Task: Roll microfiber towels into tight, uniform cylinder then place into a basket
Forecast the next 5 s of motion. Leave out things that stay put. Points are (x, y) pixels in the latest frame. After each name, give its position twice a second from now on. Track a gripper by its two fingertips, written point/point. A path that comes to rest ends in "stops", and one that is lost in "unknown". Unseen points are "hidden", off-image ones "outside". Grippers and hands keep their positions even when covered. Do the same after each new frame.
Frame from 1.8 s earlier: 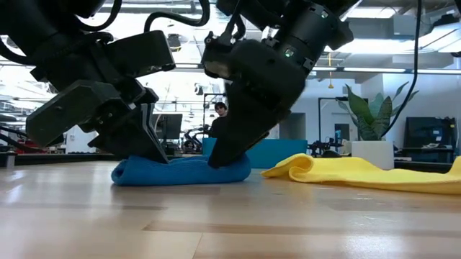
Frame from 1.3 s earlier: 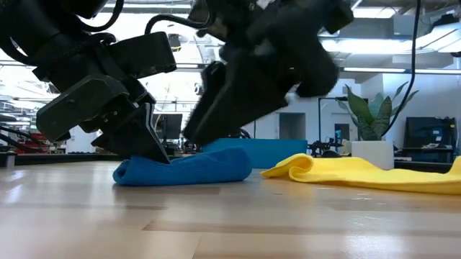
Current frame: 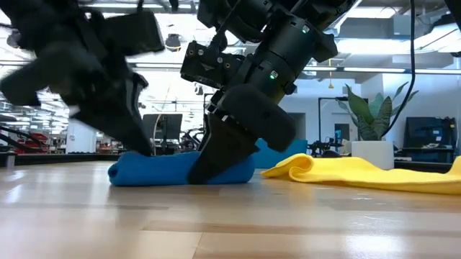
blue microfiber towel: (181, 168) (182, 167) (207, 124) (227, 126) (245, 140) hidden hidden hidden hidden hidden hidden
robot's left gripper: (150, 153)/(150, 153) (111, 85)/(111, 85) (95, 84)/(95, 84) (94, 85)/(94, 85) (94, 85)/(94, 85) (94, 86)/(94, 86) (91, 87)/(90, 87) (88, 89)/(88, 89) (90, 88)/(89, 88) (93, 90)/(93, 90) (133, 94)/(133, 94)
robot's right gripper: (200, 197)/(198, 188) (196, 182)/(195, 178) (212, 124)/(212, 123) (234, 91)/(235, 91) (245, 137)/(246, 136) (249, 152)/(249, 152) (251, 153)/(251, 153) (252, 154)/(254, 152) (267, 139)/(268, 139) (289, 88)/(291, 94) (336, 102)/(335, 105)

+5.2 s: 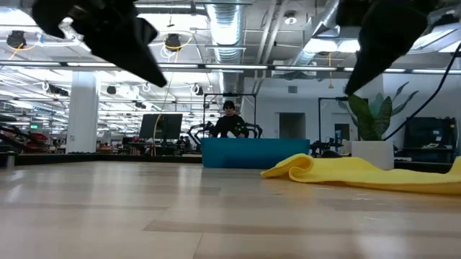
yellow microfiber towel: (367, 173) (367, 173) (367, 173) (368, 173) (369, 173) (370, 173) (364, 172) (353, 169) (313, 160) (298, 154) (297, 153)
robot's left gripper: (164, 84)/(164, 84) (231, 67)/(228, 67) (271, 124)/(268, 134) (291, 161)/(290, 174) (284, 156)/(285, 169) (283, 157)/(284, 171) (279, 168)/(280, 174) (244, 143)/(244, 143) (204, 101)/(204, 101) (195, 87)/(195, 87) (197, 85)/(197, 85)
robot's right gripper: (346, 92)/(345, 95) (344, 80)/(348, 82) (343, 81)/(346, 83) (339, 79)/(344, 81) (339, 78)/(343, 81) (338, 78)/(342, 80) (334, 72)/(339, 78) (346, 64)/(348, 73) (348, 61)/(334, 70) (316, 134)/(303, 126) (313, 169)/(307, 152)

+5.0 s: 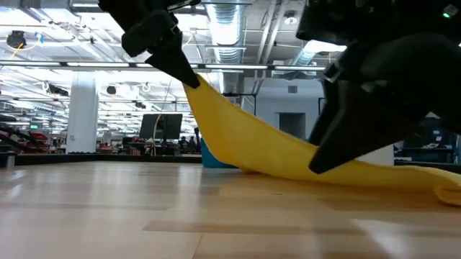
yellow microfiber towel: (297, 153) (290, 145) (281, 137) (277, 137) (274, 138) (276, 138) (274, 139) (272, 141) (272, 139) (280, 126) (288, 112)
robot's left gripper: (197, 85)/(197, 85) (190, 83)/(190, 83) (181, 74)/(181, 74) (181, 69)/(181, 69) (181, 69)/(181, 69) (180, 71)/(180, 71) (180, 71)/(180, 71) (180, 71)/(180, 71) (180, 72)/(180, 72) (194, 40)/(194, 40) (200, 18)/(200, 18)
robot's right gripper: (313, 169)/(307, 152) (376, 180)/(373, 160) (446, 171)/(440, 152) (431, 165)/(424, 150) (409, 162)/(404, 149) (403, 133)/(399, 124) (413, 71)/(407, 71) (370, 131)/(355, 123) (362, 182)/(354, 169) (414, 162)/(406, 150) (457, 135)/(446, 126)

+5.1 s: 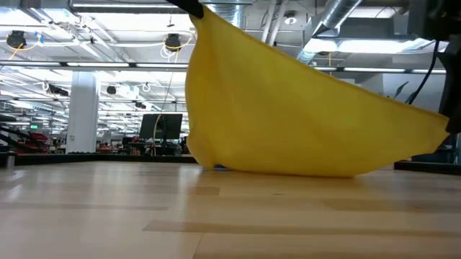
yellow microfiber towel: (290, 109) (285, 108) (280, 106) (271, 101) (249, 87) (239, 77) (238, 77) (234, 87) (230, 96) (230, 119) (229, 133)
robot's left gripper: (201, 15)/(201, 15) (201, 16)/(201, 16) (188, 26)/(188, 26) (175, 7)/(175, 7) outside outside (158, 13)/(158, 13) (162, 12)/(162, 12) (142, 27)/(142, 27) (36, 74)/(36, 74) outside
robot's right gripper: (459, 134)/(447, 126) (431, 140)/(424, 133) (406, 148)/(406, 147) (398, 61)/(398, 61) outside outside outside outside (319, 8)/(319, 8) (420, 56)/(420, 56) outside

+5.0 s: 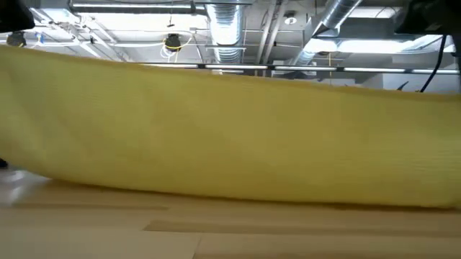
yellow microfiber towel: (229, 133) (215, 148) (213, 155) (215, 158) (218, 166) (220, 174) (220, 174) (220, 174) (220, 174) (222, 175) (230, 176)
robot's left gripper: outside (61, 80)/(61, 80) (88, 107)/(88, 107) (104, 110)/(104, 110) (107, 111)/(107, 111) (109, 109)/(110, 114) (114, 116)/(113, 122) (131, 116)/(131, 120) (131, 144)/(130, 150) (122, 182)/(121, 188) (117, 181)/(115, 186)
robot's right gripper: outside (375, 114)/(375, 113) (358, 138)/(358, 138) (351, 159)/(351, 159) (350, 161)/(350, 161) (343, 162)/(343, 162) (342, 165)/(345, 158) (370, 136)/(367, 125) (341, 112)/(337, 108) (324, 151)/(321, 147) (386, 200)/(380, 196)

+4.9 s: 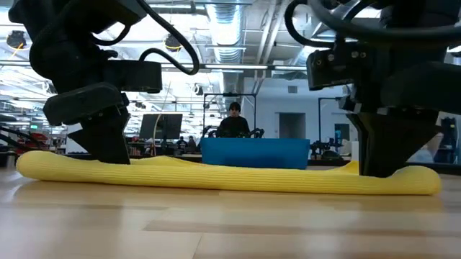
yellow microfiber towel: (228, 176) (239, 176) (272, 180) (270, 179) (258, 177) (246, 174) stops
robot's left gripper: (116, 184)/(114, 190) (79, 175)/(74, 181) (106, 150)/(101, 154) (159, 132)/(152, 134) (156, 192)/(148, 199) (140, 153)/(140, 160) (184, 137)/(183, 140) (240, 153)/(241, 155) (190, 193)/(185, 197) (233, 139)/(232, 142) (218, 184)/(215, 188)
robot's right gripper: (374, 194)/(369, 190) (411, 205)/(404, 200) (395, 154)/(390, 151) (407, 141)/(400, 139) (406, 139)/(398, 138) (405, 139)/(397, 137) (403, 138)/(395, 136) (401, 137)/(394, 136) (398, 136)/(391, 135) (393, 134)/(386, 133) (393, 135)/(386, 133)

